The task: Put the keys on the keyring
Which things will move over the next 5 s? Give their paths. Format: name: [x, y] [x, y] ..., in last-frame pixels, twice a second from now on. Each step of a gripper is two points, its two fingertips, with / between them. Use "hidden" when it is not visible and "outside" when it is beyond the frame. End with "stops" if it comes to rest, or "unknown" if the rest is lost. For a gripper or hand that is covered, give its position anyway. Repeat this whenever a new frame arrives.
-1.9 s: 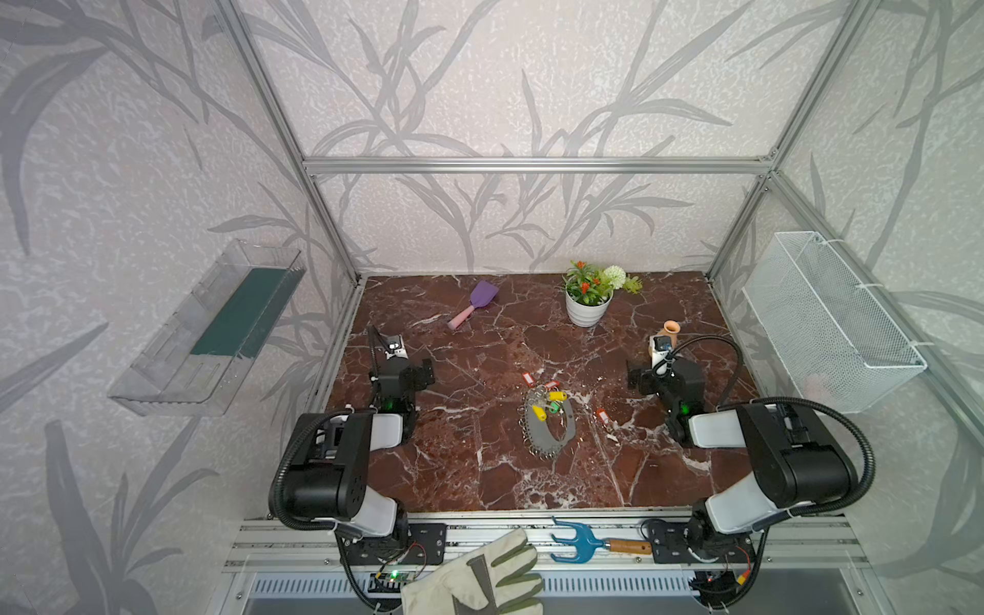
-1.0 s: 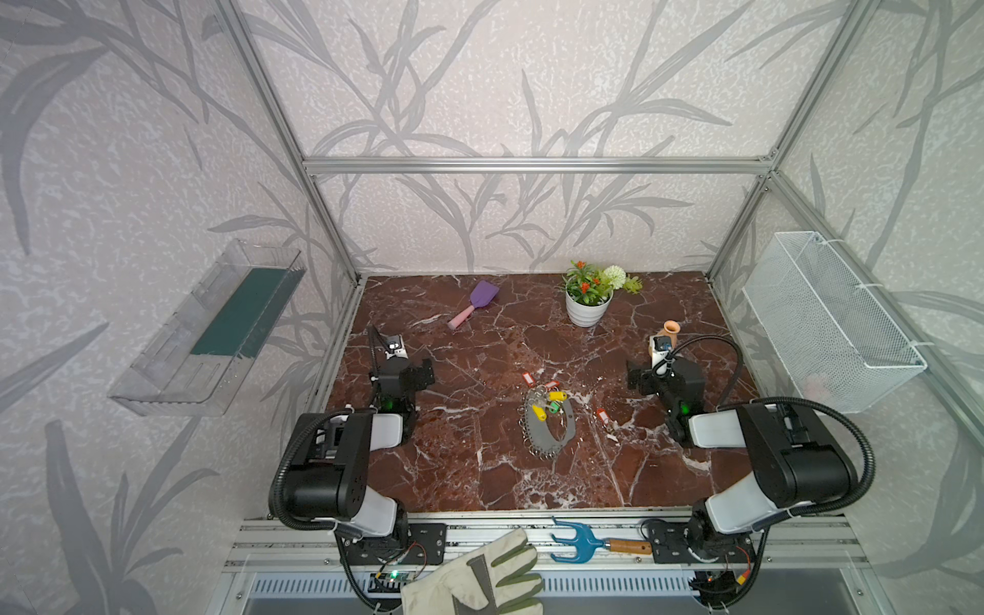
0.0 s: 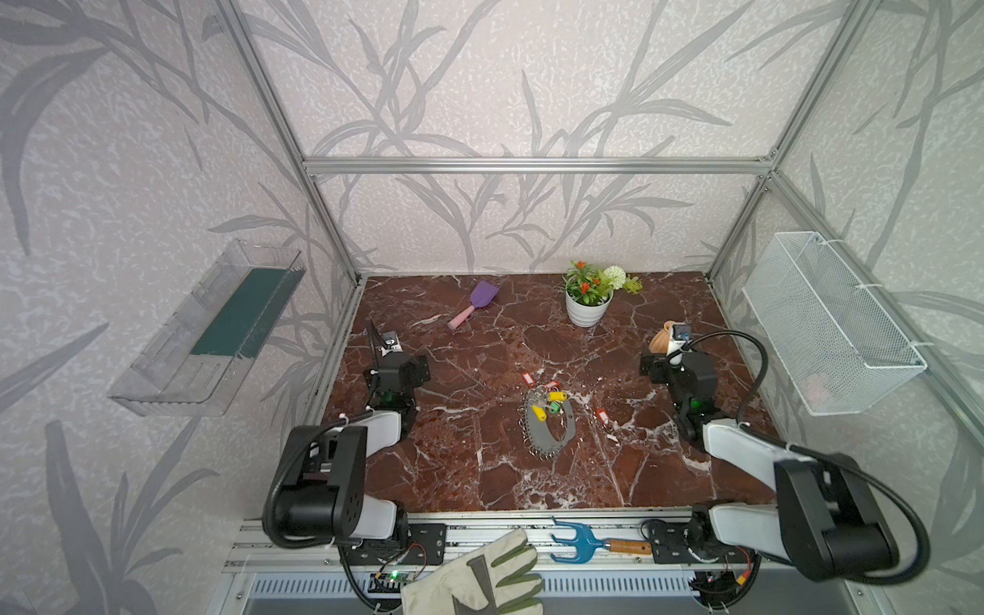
robot's left gripper: [376, 364]/[414, 355] [410, 368]/[441, 347] [483, 404]/[504, 402] [514, 409]/[524, 413] [513, 409]/[522, 413] [514, 401]/[524, 406] [513, 404]/[522, 409] [524, 400]/[524, 400] [505, 390]/[522, 394] [498, 424]/[524, 418] [522, 428]/[541, 421]
robot's right gripper: [647, 344]/[687, 345] [652, 336]/[686, 347] [599, 386]/[631, 386] [588, 398]/[617, 398] [585, 399]/[614, 398] [584, 399]/[612, 397] [584, 399]/[612, 397] [585, 399]/[612, 397] [585, 400]/[614, 399] [557, 409]/[585, 411] [545, 390]/[565, 397]

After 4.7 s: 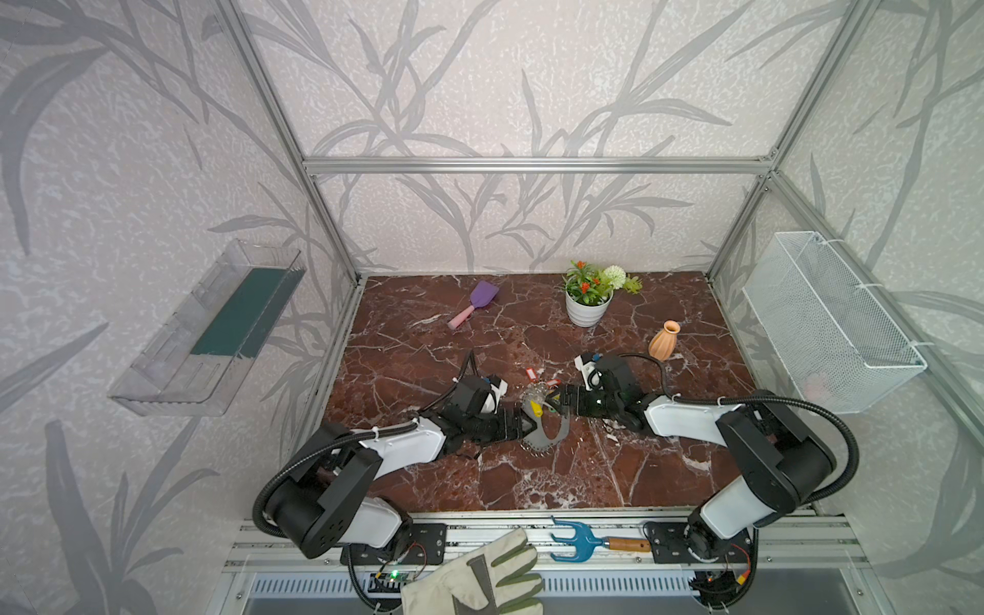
metal key ring plate with tagged keys: [543, 415] [546, 412] [548, 410] [543, 393] [531, 395] [526, 396] [525, 395] [526, 392] [526, 393] [541, 387] [565, 376]
robot's left gripper: [509, 432]/[534, 426] [529, 425]/[543, 418] [535, 411]/[535, 411] [529, 391]/[529, 391] [517, 397]/[517, 397] [514, 395]/[514, 395] [513, 392]/[513, 392] [517, 389]/[517, 389] [515, 390]/[515, 390] [507, 376]/[514, 371] [473, 351]/[490, 345]
robot's right gripper: [548, 399]/[573, 402] [548, 388]/[566, 396] [558, 392]/[579, 397] [546, 425]/[574, 398] [526, 436]/[543, 408] [516, 416]/[525, 402] [515, 405]/[518, 399] [517, 409]/[528, 391] [525, 399]/[529, 393] [535, 390]/[536, 388] [569, 367]/[570, 366]

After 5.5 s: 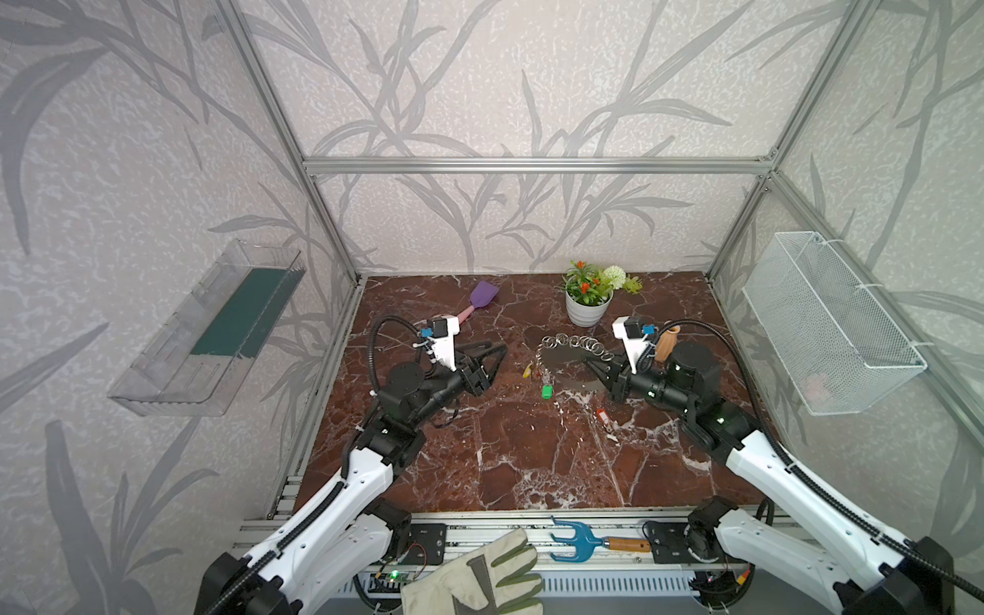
metal key ring plate with tagged keys: [569, 364] [566, 381] [569, 384] [570, 384] [570, 386] [570, 386] [568, 389] stops
robot's left gripper: [491, 342]/[505, 348] [515, 352]/[524, 360] [532, 367]/[537, 375] [536, 366]/[541, 373] [541, 357]/[545, 359] [535, 361]/[537, 362] [520, 359]/[527, 361] [511, 373]/[519, 368] [518, 382]/[524, 378] [526, 382]/[532, 378] [526, 379]/[531, 376]
robot's right gripper: [583, 357]/[584, 356] [585, 370]/[585, 369] [584, 375]/[584, 374] [583, 375]/[584, 375] [582, 379]/[582, 378] [583, 378]/[583, 377] [582, 379]/[583, 378] [578, 387]/[578, 386] [573, 382]/[574, 381] stops

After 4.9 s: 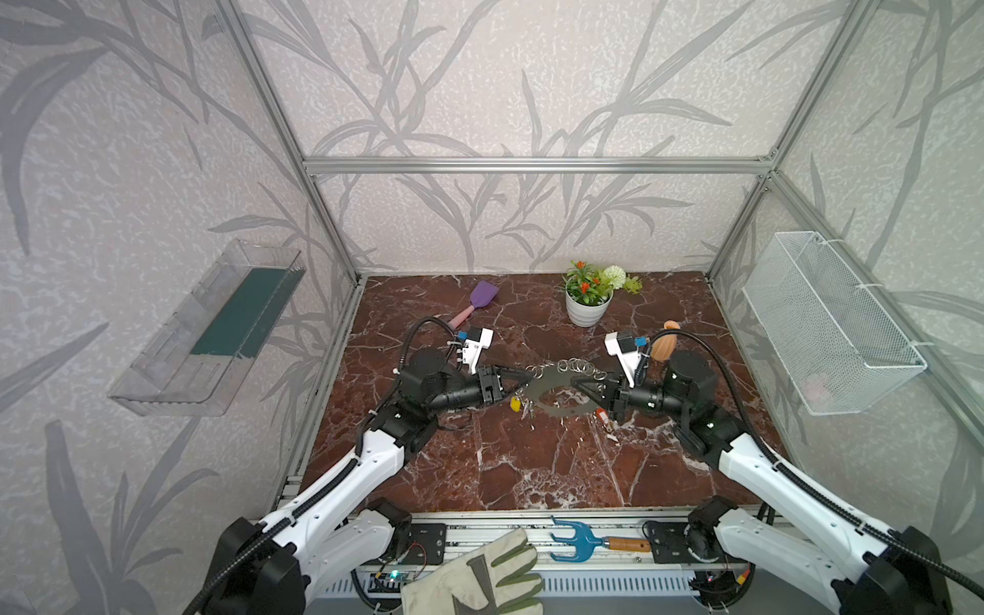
metal key ring plate with tagged keys: [561, 391] [558, 394] [557, 397] [558, 397] [540, 401] [532, 379] [529, 350] [535, 356] [549, 386] [550, 397] [550, 397]
robot's left gripper: [526, 380]/[531, 377] [524, 373]/[529, 370] [524, 376]/[525, 375] [527, 378]/[527, 378] [525, 377]/[525, 377] [513, 355]/[513, 355] [515, 328]/[515, 328] [526, 361]/[526, 361] [533, 399]/[533, 399] [514, 392]/[527, 394] [514, 401]/[541, 406]

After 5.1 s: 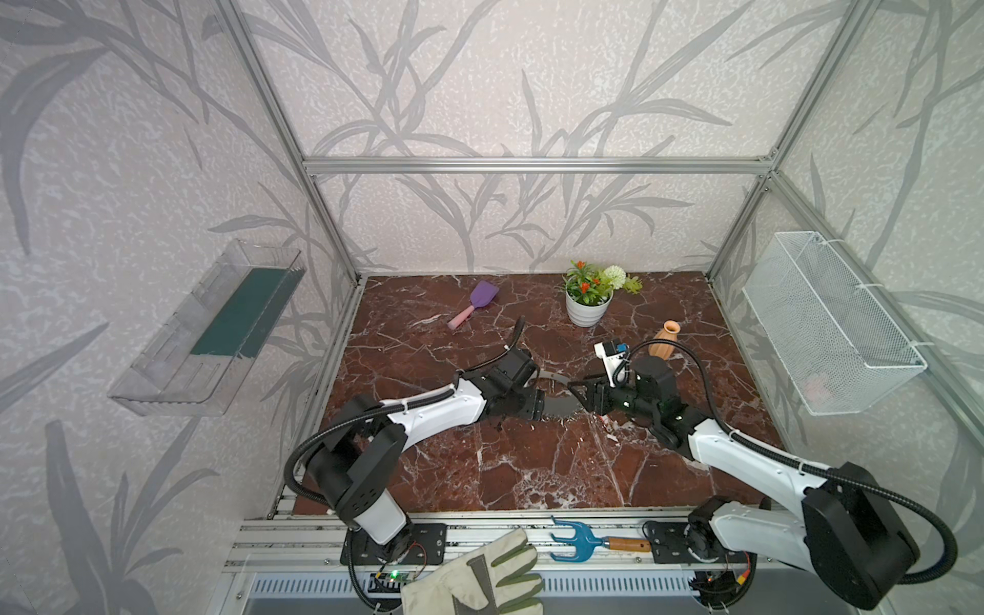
robot's left gripper: [514, 401]/[541, 407] [506, 401]/[530, 407] [510, 399]/[537, 406] [504, 400]/[532, 406] [500, 398]/[528, 403] [491, 394]/[519, 395] [490, 392]/[518, 394] [515, 416]/[524, 426] [515, 412]/[522, 421] [517, 408]/[523, 415] [518, 404]/[521, 409]
robot's right gripper: [569, 385]/[584, 378] [562, 395]/[569, 392] [558, 392]/[558, 392] [560, 404]/[560, 404] stops

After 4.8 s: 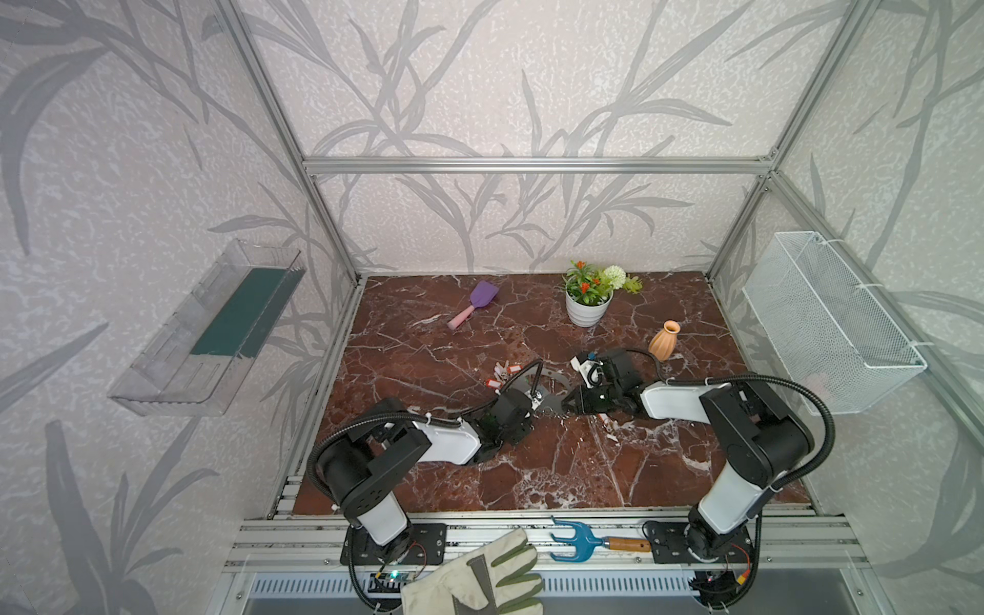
metal key ring plate with tagged keys: [540, 392] [544, 394] [548, 395] [560, 405] [574, 417] [573, 409] [572, 412] [572, 411] [573, 414] [574, 421] [575, 427]
robot's left gripper: [517, 405]/[521, 410] [520, 404]/[523, 407] [525, 404]/[525, 404] [532, 384]/[532, 384] [557, 386]/[557, 386] [578, 379]/[578, 379] [578, 375]/[578, 375] [576, 376]/[576, 376] [576, 382]/[576, 382] [576, 385]/[576, 385] [572, 387]/[573, 392]
robot's right gripper: [563, 403]/[563, 403] [562, 404]/[563, 404] [565, 400]/[566, 400] [576, 361]/[578, 361] [587, 361]/[595, 353] [588, 384]/[593, 376] [579, 388]/[582, 382] [581, 387]/[583, 380] [578, 386]/[579, 383] stops

